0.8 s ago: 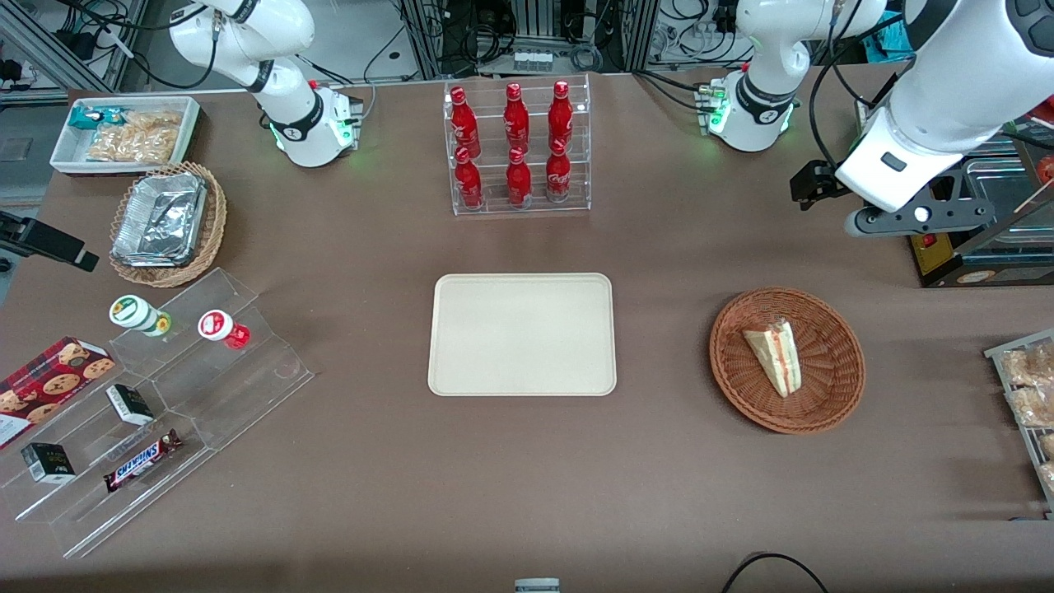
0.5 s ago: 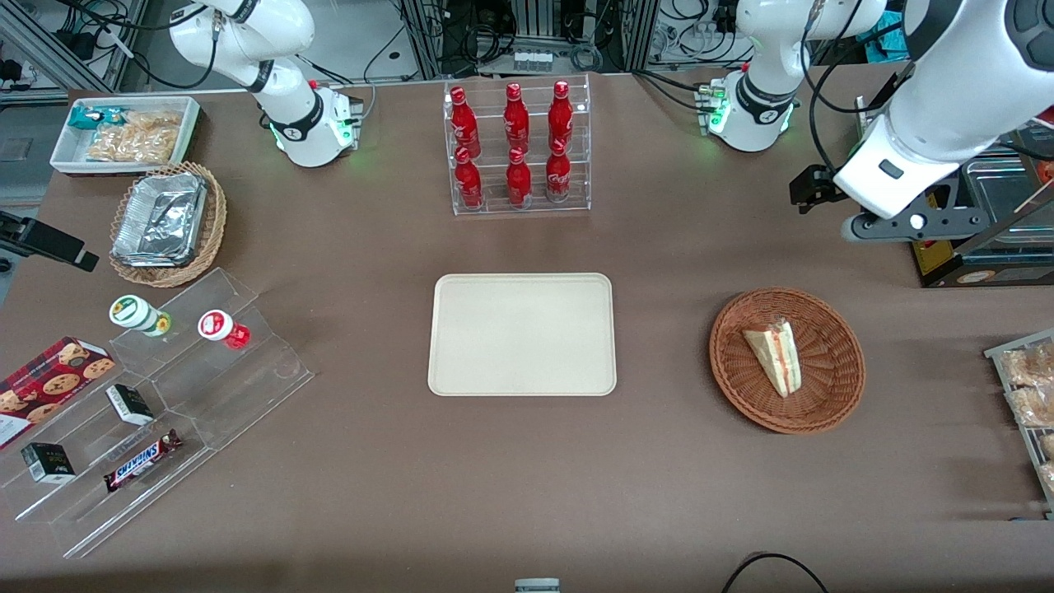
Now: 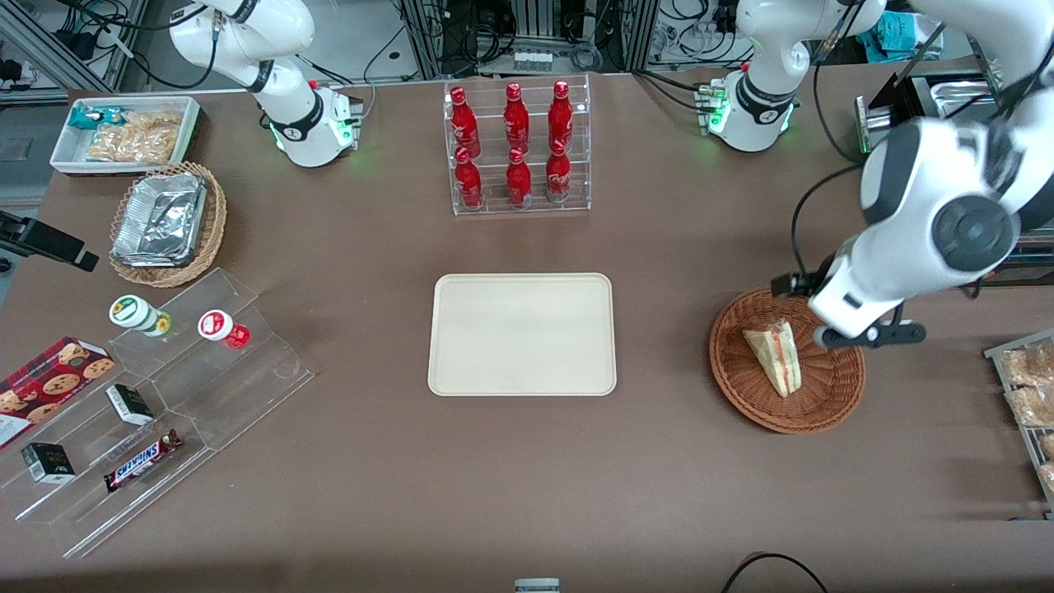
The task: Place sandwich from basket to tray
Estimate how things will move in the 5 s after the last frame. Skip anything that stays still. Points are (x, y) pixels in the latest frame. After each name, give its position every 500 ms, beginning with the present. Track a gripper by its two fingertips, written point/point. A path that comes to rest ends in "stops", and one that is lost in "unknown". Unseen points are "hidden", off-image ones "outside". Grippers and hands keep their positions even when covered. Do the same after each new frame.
wrapped triangular sandwich: (774, 356) (774, 356) (774, 357) (744, 357) (660, 353) (570, 339) (530, 329) stops
gripper: (782, 293)/(839, 289) (765, 333)/(807, 314) (753, 348)/(791, 327) (769, 348)/(781, 340) (701, 341)/(709, 339) (559, 309)/(568, 308) (515, 316)/(540, 313) (538, 332)/(587, 325) (693, 322)/(753, 318) (797, 327)/(856, 320) (806, 272)/(872, 266)

